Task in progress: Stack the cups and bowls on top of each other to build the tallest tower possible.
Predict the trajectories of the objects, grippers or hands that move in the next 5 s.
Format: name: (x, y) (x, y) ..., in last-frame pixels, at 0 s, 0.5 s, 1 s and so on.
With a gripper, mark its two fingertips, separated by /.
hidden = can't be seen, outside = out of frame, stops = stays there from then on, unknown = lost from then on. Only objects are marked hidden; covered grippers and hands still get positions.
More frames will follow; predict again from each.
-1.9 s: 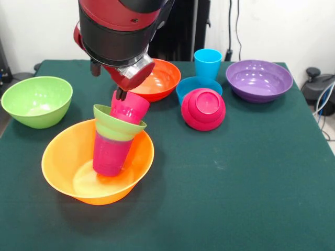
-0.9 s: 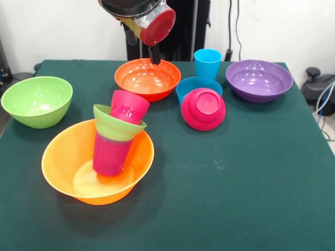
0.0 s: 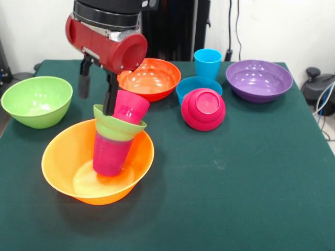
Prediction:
large orange bowl: (98, 162) (98, 162) (98, 162) (99, 159) (103, 162) (104, 163) (104, 163) (104, 163) (104, 163) (111, 161) (140, 152)
translucent magenta cup: (111, 151) (111, 151) (111, 151) (113, 148) (114, 148) (113, 149) (113, 149) (113, 149) (113, 149) (114, 149) (120, 151)
small green bowl: (118, 124) (118, 124) (118, 124) (121, 122) (121, 113) (121, 120) (121, 122) (121, 122) (121, 122) (119, 120) (106, 109)
opaque pink cup: (128, 110) (128, 110) (128, 110) (129, 107) (116, 101) (114, 105) (116, 105) (115, 107) (116, 106) (114, 104) (100, 104)
gripper: (104, 112)/(86, 99) (99, 129)/(78, 119) (105, 140)/(86, 132) (129, 131)/(112, 123) (142, 106)/(124, 97) (114, 108)/(114, 108) (106, 115)/(106, 115) (107, 120)/(107, 120) (102, 162)/(102, 162) (129, 192)/(129, 192) (153, 145)/(153, 145)

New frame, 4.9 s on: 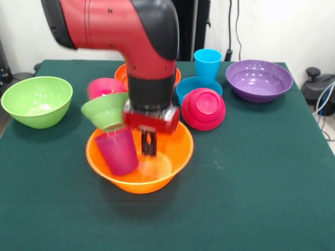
translucent magenta cup: (118, 150) (128, 154) (133, 157) stops
small green bowl: (107, 111) (101, 101) (95, 98) stops
opaque pink cup: (107, 98) (70, 127) (48, 142) stops
gripper: (149, 165)/(149, 165) (151, 92)/(151, 92) (141, 64)/(141, 64) (137, 104)/(137, 104) (135, 130)/(135, 130) (158, 131)/(158, 131) (177, 133)/(177, 133) (156, 137)/(156, 137) (126, 123)/(123, 122) (136, 121)/(111, 115) (138, 132)/(115, 128)

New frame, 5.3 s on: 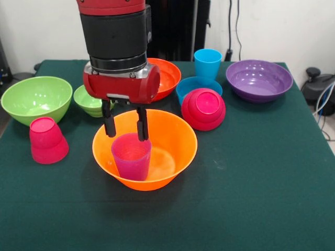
gripper: (139, 139)/(116, 135) (149, 145)/(126, 142) (156, 150)/(134, 148) (161, 154)/(139, 152) (166, 158)/(144, 156) (177, 158)/(155, 156) (168, 158)/(163, 158) (159, 157)/(159, 157) (139, 148)/(139, 148) (133, 141)/(111, 137) (130, 151)/(108, 146)

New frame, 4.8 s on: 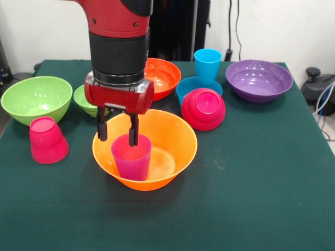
translucent magenta cup: (132, 157) (132, 157) (132, 157) (136, 156) (135, 157) (135, 157) (135, 157) (135, 157) (140, 156) (129, 151) (118, 134)
gripper: (132, 143)/(110, 139) (129, 157)/(107, 152) (134, 161)/(113, 157) (142, 160)/(121, 156) (151, 156)/(130, 153) (159, 155)/(138, 152) (161, 155)/(139, 152) (167, 162)/(147, 159) (170, 163)/(151, 160) (148, 165)/(148, 165) (136, 159)/(136, 159)

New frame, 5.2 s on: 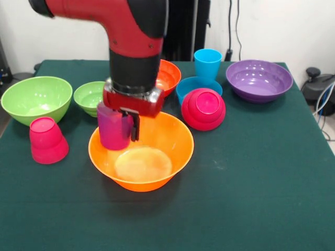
translucent magenta cup: (115, 125) (111, 118) (125, 120) (142, 127) (152, 137) (155, 145) (142, 142) (130, 142) (127, 142) (125, 142) (124, 143)
gripper: (132, 141)/(132, 141) (126, 131)/(126, 131) (146, 134)/(146, 134) (162, 137)/(162, 137) (171, 150)/(171, 150) (174, 157)/(174, 157) (160, 155)/(160, 155) (148, 155)/(148, 155) (145, 156)/(145, 156) (141, 155)/(141, 155) (141, 156)/(141, 156)

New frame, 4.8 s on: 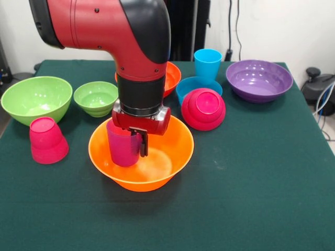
translucent magenta cup: (124, 142) (123, 144) (127, 145) (128, 146) (128, 146) (129, 146) (130, 146) (132, 146) (133, 147) (144, 148) (148, 157)
gripper: (142, 155)/(142, 155) (140, 157)/(140, 157) (145, 159)/(145, 159) (146, 159)/(146, 159) (146, 159)/(146, 159) (146, 159)/(146, 159) (149, 159)/(149, 159) (150, 159)/(150, 159) (151, 160)/(151, 160) (160, 161)/(160, 161) (177, 163)/(160, 160)

